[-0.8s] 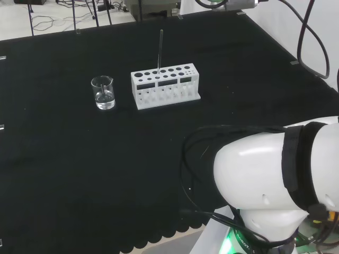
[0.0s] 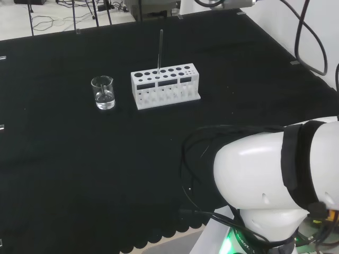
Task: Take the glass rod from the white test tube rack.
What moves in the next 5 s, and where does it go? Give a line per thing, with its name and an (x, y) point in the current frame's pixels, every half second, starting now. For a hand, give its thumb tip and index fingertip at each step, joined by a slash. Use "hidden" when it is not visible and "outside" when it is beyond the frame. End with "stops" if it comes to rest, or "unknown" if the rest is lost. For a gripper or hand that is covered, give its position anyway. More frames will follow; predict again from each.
white robot hand: outside outside outside outside outside outside (154, 6)/(158, 0) (154, 8)/(157, 0) (153, 19)/(156, 1) (153, 28)/(154, 2) (154, 36)/(155, 13)

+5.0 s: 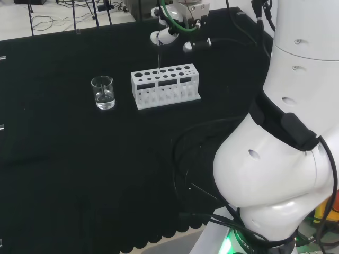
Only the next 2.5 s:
glass rod: (159, 65) (159, 65) (158, 65) (158, 65) (157, 63) (156, 53)
white robot hand: (154, 36)/(155, 13) (157, 42)/(158, 26) (158, 43)/(157, 30) (158, 43)/(156, 35) (156, 40)/(154, 32) (151, 30)/(149, 21)

